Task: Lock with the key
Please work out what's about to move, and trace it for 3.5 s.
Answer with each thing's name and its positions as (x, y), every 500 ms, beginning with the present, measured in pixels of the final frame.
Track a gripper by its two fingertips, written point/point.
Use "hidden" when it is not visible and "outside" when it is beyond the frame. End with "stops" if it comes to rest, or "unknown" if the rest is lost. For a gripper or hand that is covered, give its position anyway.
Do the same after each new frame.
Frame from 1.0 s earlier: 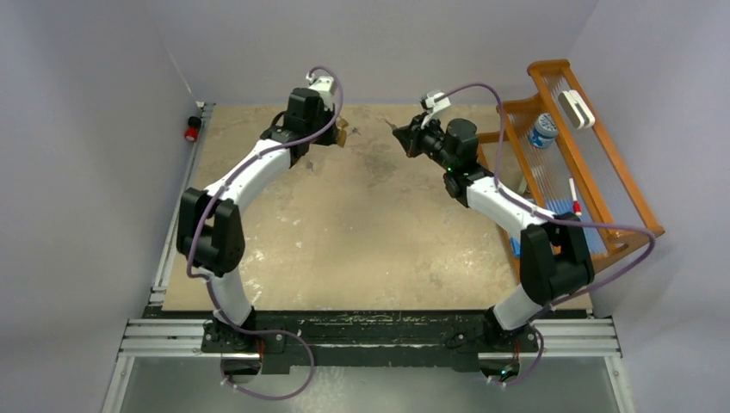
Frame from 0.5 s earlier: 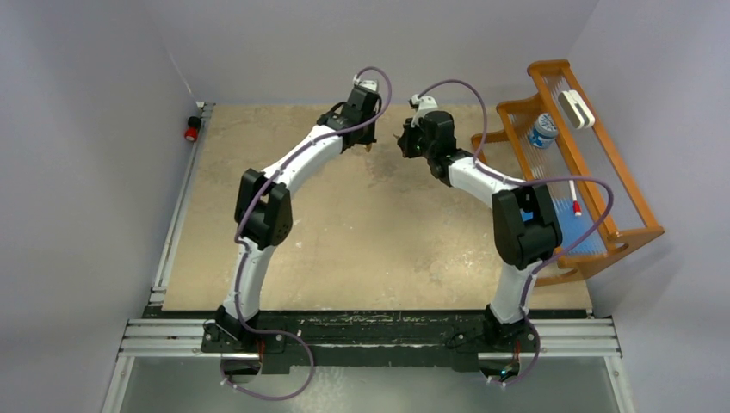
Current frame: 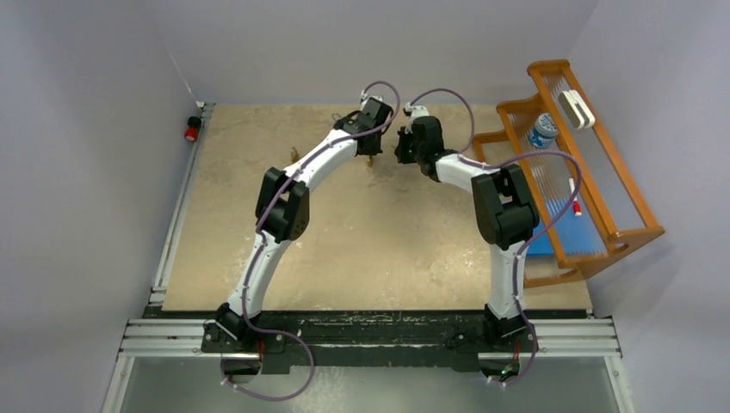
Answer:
small silver key: (396, 153) (387, 157) (386, 165) stops
robot's left gripper: (369, 150)/(371, 151) (371, 151)/(373, 151) (368, 146)/(377, 147) (303, 125)/(326, 119) (258, 120)/(287, 110) (244, 144)/(276, 138) stops
robot's right gripper: (396, 152)/(397, 152) (388, 156)/(391, 155) (384, 159)/(397, 159) (403, 142)/(431, 146) (429, 128)/(460, 136) (442, 133)/(475, 142) stops

